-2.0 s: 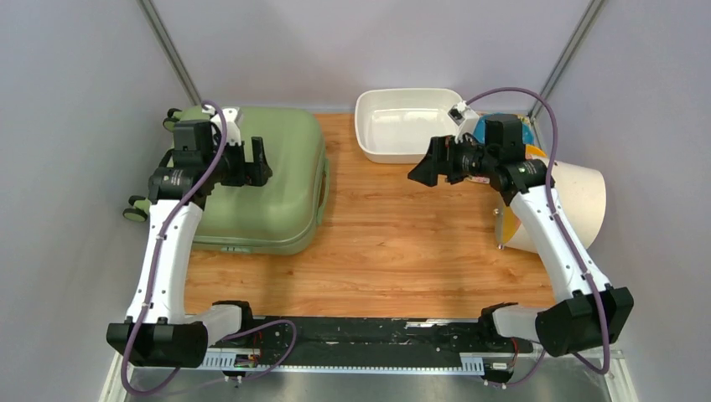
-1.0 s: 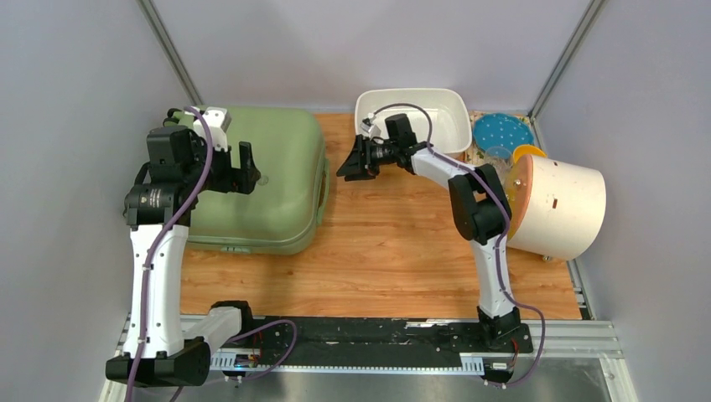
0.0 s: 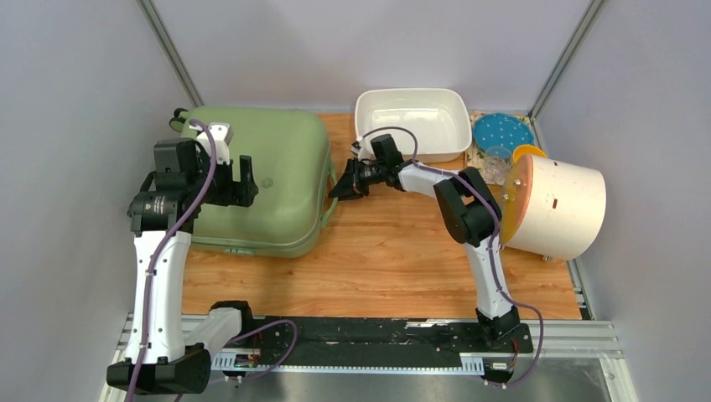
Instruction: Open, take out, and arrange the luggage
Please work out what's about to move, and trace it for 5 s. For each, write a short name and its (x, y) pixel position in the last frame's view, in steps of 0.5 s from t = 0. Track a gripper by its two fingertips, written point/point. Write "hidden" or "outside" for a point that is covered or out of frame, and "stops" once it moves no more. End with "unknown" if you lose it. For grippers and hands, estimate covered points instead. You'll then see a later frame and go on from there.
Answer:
green hard-shell suitcase: (247, 181) (273, 191) (270, 195) (270, 195) (270, 187) (264, 179) (248, 182) (239, 183) stops
robot's left gripper: (225, 184)/(256, 188) (209, 198)/(241, 196) (176, 237)/(203, 219) (188, 274)/(209, 256) (184, 243)/(205, 229) (157, 172)/(186, 166) (194, 167)/(220, 166) (217, 187)/(242, 187) (217, 204)/(243, 203) stops
robot's right gripper: (332, 195)/(334, 196) (349, 218)/(353, 219) (362, 195)/(373, 193) (354, 125)/(366, 118) (350, 153)/(358, 147) (336, 200)/(342, 190) (304, 234)/(307, 223) (343, 102)/(358, 98) (325, 113)/(340, 115) (320, 104)/(333, 109) (310, 110)/(320, 120)

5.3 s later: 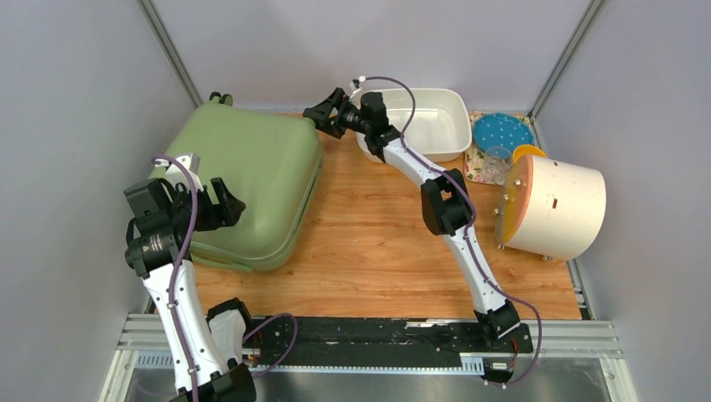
green hard-shell suitcase: (239, 183) (239, 183) (243, 186) (252, 193) stops
robot's left gripper: (218, 207)/(243, 204) (217, 207)/(243, 203) (216, 204)/(241, 202) (212, 196)/(238, 194) (213, 184)/(238, 183) stops
robot's right gripper: (305, 114)/(315, 125) (308, 112)/(314, 120) (321, 119)/(327, 128) (338, 151)/(345, 161) (360, 192)/(373, 188) (331, 221)/(339, 211) (332, 207)/(332, 207) (347, 200)/(349, 197) (331, 215)/(341, 200) (331, 204)/(332, 201) (339, 196)/(339, 196)

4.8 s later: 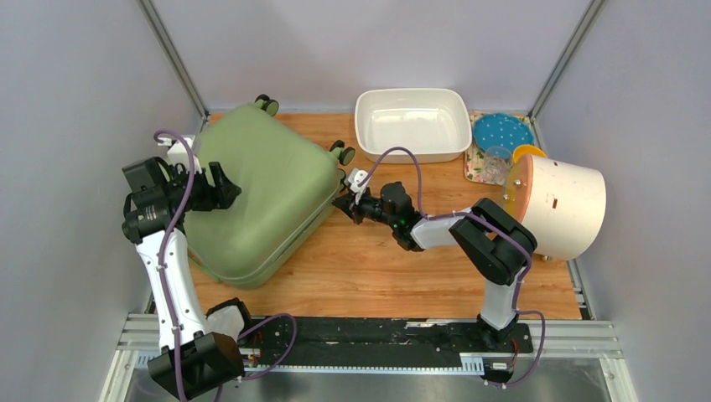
green hard-shell suitcase: (253, 194) (253, 194) (250, 191) (247, 188) (245, 186) (244, 185) (243, 185) (242, 186) (239, 197) (237, 204) (236, 205)
robot's left gripper: (216, 189)/(240, 189) (215, 181)/(236, 181) (213, 171)/(232, 172) (211, 160)/(228, 162) (209, 156)/(225, 158) (222, 137)/(242, 142) (276, 99)/(295, 107) (311, 108)/(324, 118) (330, 154)/(339, 164) (330, 163)/(338, 173) (328, 166)/(337, 176)
robot's right gripper: (334, 201)/(334, 201) (343, 186)/(343, 186) (340, 174)/(340, 174) (338, 160)/(338, 160) (343, 147)/(343, 147) (347, 142)/(350, 136) (372, 145)/(376, 142) (380, 165)/(390, 159) (359, 189)/(364, 179) (341, 212)/(345, 200) (333, 222)/(334, 211)

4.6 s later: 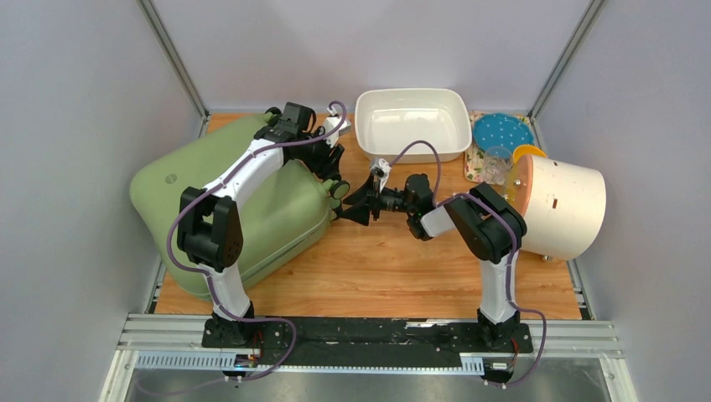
robot's left gripper: (329, 164)/(338, 174) (327, 165)/(336, 175) (327, 165)/(335, 175) (328, 166)/(336, 175) (329, 165)/(337, 174) (330, 165)/(337, 174) (330, 167)/(338, 176) (297, 135)/(317, 145) (188, 170)/(219, 167) (140, 226)/(174, 211) (104, 246)/(138, 227)
robot's right gripper: (339, 214)/(342, 201) (331, 223)/(333, 213) (329, 220)/(330, 214) (329, 218)/(329, 218) (329, 211)/(329, 211) (330, 191)/(330, 191) (320, 176)/(320, 176) (322, 185)/(326, 186) (324, 198)/(330, 197) (338, 227)/(340, 226) (345, 236)/(348, 234)

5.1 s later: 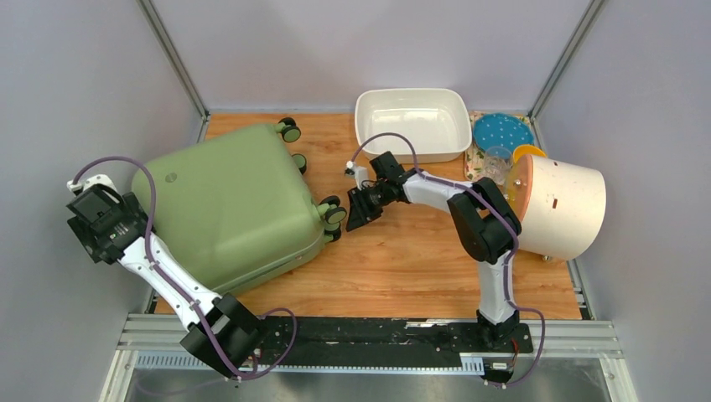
green hard-shell suitcase: (230, 211) (230, 211) (239, 207) (254, 202) (267, 198) (261, 200) (263, 200) stops
robot's left gripper: (104, 247)/(137, 230) (114, 217)/(144, 208) (111, 231)/(138, 217) (171, 222)/(193, 213) (171, 183)/(198, 177) (224, 168)/(248, 172) (236, 168)/(259, 176) (237, 166)/(260, 173) (235, 165)/(258, 173) (235, 165)/(258, 173) (232, 161)/(255, 168)
robot's right gripper: (347, 229)/(351, 227) (356, 199)/(361, 194) (355, 198)/(360, 191) (360, 195)/(363, 185) (359, 211)/(360, 200) (324, 236)/(326, 225) (343, 237)/(348, 223) (323, 253)/(325, 235) (320, 258)/(322, 246) (323, 255)/(323, 255) (332, 231)/(332, 231)

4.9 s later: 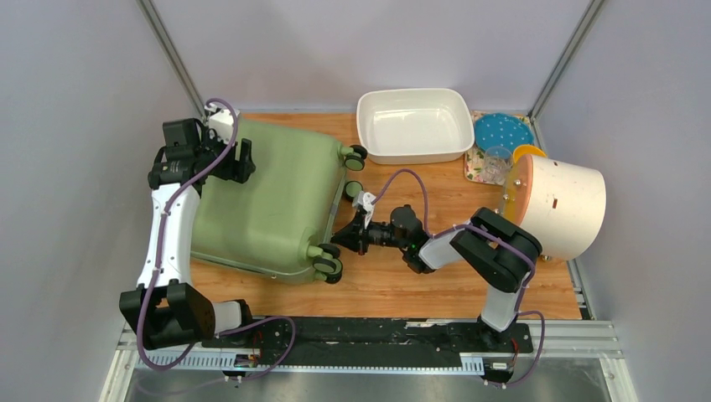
robot's left gripper: (232, 162)/(255, 169) (230, 148)/(252, 155) (300, 151)/(314, 170) (356, 202)/(358, 230) (362, 206)/(362, 229) (345, 233)/(339, 258) (335, 247)/(325, 271) stops
robot's right gripper: (331, 237)/(331, 237) (346, 198)/(346, 198) (350, 189)/(350, 189) (350, 190)/(350, 190) (351, 191)/(351, 191) (350, 209)/(350, 209) (361, 192)/(361, 192) (361, 171)/(361, 171) (359, 166)/(359, 166) (358, 156)/(358, 156) (352, 151)/(352, 151)

